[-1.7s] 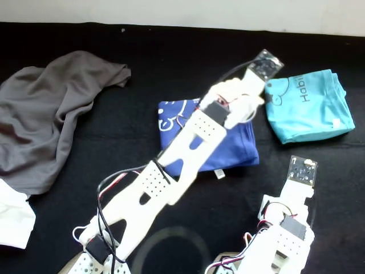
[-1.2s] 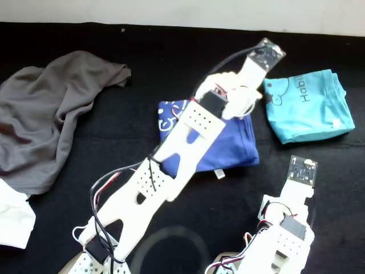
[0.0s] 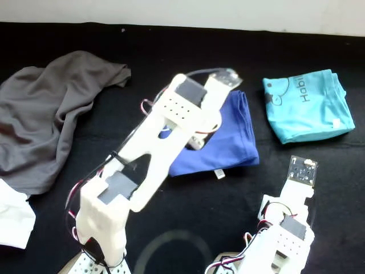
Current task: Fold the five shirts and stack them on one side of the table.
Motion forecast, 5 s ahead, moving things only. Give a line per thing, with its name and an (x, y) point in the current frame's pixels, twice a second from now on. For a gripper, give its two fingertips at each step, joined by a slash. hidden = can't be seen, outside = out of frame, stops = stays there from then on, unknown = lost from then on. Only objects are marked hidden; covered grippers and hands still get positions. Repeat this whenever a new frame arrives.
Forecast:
folded blue shirt: (207, 133) (207, 133) (207, 133) (207, 133) (207, 133) (207, 133) (208, 132) (208, 132) (209, 132) (212, 129) (226, 116)
left gripper: (193, 146)/(197, 148) (162, 147)/(166, 149) (131, 149)/(135, 150) (102, 168)/(106, 169) (84, 189)/(88, 190) stops
right gripper: (274, 220)/(278, 221) (279, 213)/(283, 215) (284, 207)/(289, 209) (275, 184)/(282, 184) (256, 144)/(269, 144) (245, 116)/(263, 115) (250, 103)/(269, 103) (250, 104)/(265, 105) (242, 114)/(252, 114) (238, 119)/(243, 118) (252, 106)/(257, 106)

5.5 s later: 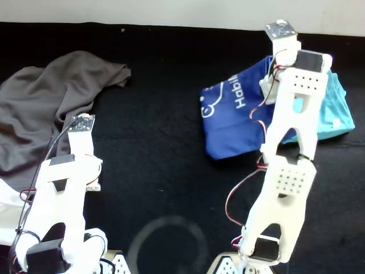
folded blue shirt: (254, 108) (291, 104) (308, 100) (311, 104) (314, 107) stops
right gripper: (275, 100)/(279, 100) (314, 101)/(319, 100) (334, 102)/(338, 102) (332, 107)/(337, 107) (330, 113)/(337, 113) (334, 109)/(341, 110) (340, 98)/(350, 100) (288, 98)/(293, 99) (300, 94)/(305, 95) (320, 98)/(325, 99) (337, 103)/(342, 104)

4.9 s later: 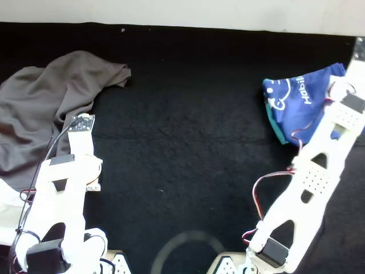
white printed shirt: (11, 216) (11, 216) (11, 216) (11, 216) (11, 216) (17, 201) (22, 186) (56, 168) (120, 158) (143, 158) (141, 161)
left gripper: (84, 191)/(88, 191) (84, 191)/(88, 191) (84, 191)/(88, 191) (66, 184)/(70, 184) (3, 218)/(17, 207) (16, 193)/(27, 186) (30, 168)/(36, 165) (66, 136)/(70, 137) (148, 114)/(152, 117) (156, 110)/(168, 114) (108, 108)/(132, 114)
right gripper: (336, 102)/(341, 103) (339, 107)/(344, 108) (348, 96)/(352, 97) (323, 83)/(328, 83) (298, 77)/(302, 78) (284, 121)/(288, 121) (270, 165)/(274, 165) (261, 192)/(265, 192) (266, 193)/(270, 193) (270, 193)/(274, 193) (270, 194)/(275, 194)

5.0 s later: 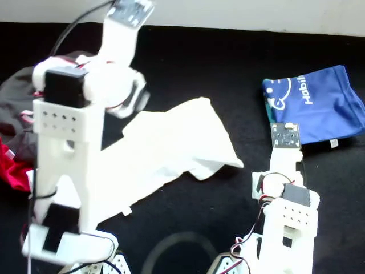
white printed shirt: (141, 161) (141, 161) (141, 160) (141, 157) (142, 152) (141, 156) (140, 160) stops
left gripper: (108, 108)/(132, 114) (104, 194)/(119, 210) (107, 203)/(115, 212) (106, 191)/(110, 195) (107, 170)/(111, 175) (104, 187)/(111, 194) (101, 203)/(111, 214) (102, 214)/(114, 227) (117, 202)/(128, 216) (132, 191)/(143, 205) (124, 192)/(134, 206)
right gripper: (270, 194)/(275, 194) (265, 194)/(270, 194) (264, 196)/(268, 196) (263, 198)/(268, 198) (263, 193)/(268, 193) (260, 190)/(265, 190) (257, 188)/(262, 188) (255, 187)/(259, 187) stops

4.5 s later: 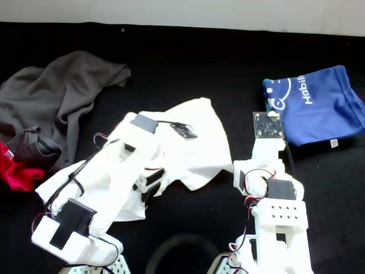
white printed shirt: (141, 163) (141, 162) (141, 162) (140, 162) (140, 161) (139, 154) (137, 154) (137, 154) (137, 154) (137, 152) (143, 139)
left gripper: (132, 191)/(143, 205) (124, 192)/(134, 206) (115, 192)/(125, 206) (106, 193)/(116, 207) (107, 190)/(112, 195) (103, 160)/(106, 163) (90, 159)/(93, 163) (90, 159)/(93, 163) (90, 159)/(93, 163) (90, 159)/(93, 163) (91, 148)/(94, 152)
right gripper: (255, 187)/(259, 187) (255, 187)/(259, 187) (255, 187)/(259, 187) (255, 187)/(259, 187) (255, 186)/(259, 186) (253, 166)/(259, 166) (224, 157)/(241, 154) (212, 175)/(228, 170) (209, 175)/(218, 172) (216, 164)/(220, 162) (237, 126)/(242, 126)

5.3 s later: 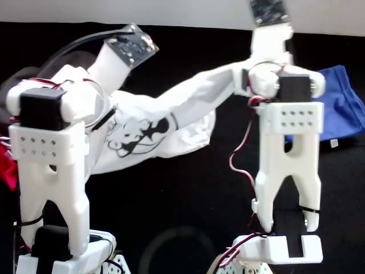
white printed shirt: (151, 124) (162, 121) (176, 127) (186, 141) (185, 144) (184, 143) (182, 141) (181, 140) (181, 143) stops
red shirt: (15, 171) (15, 171) (15, 171) (15, 171) (15, 171) (15, 171) (15, 171) (15, 171) (15, 174) (15, 180) (15, 181)
left gripper: (91, 132)/(95, 135) (92, 132)/(96, 136) (109, 155)/(113, 158) (128, 192)/(132, 199) (118, 199)/(125, 209) (115, 198)/(120, 205) (110, 185)/(113, 189) (106, 176)/(112, 183) (109, 188)/(119, 201) (110, 179)/(120, 193) (110, 186)/(120, 200)
right gripper: (252, 95)/(257, 95) (272, 94)/(276, 94) (276, 102)/(281, 102) (264, 122)/(269, 121) (262, 132)/(266, 131) (261, 132)/(266, 131) (262, 128)/(266, 128) (263, 123)/(267, 122) stops

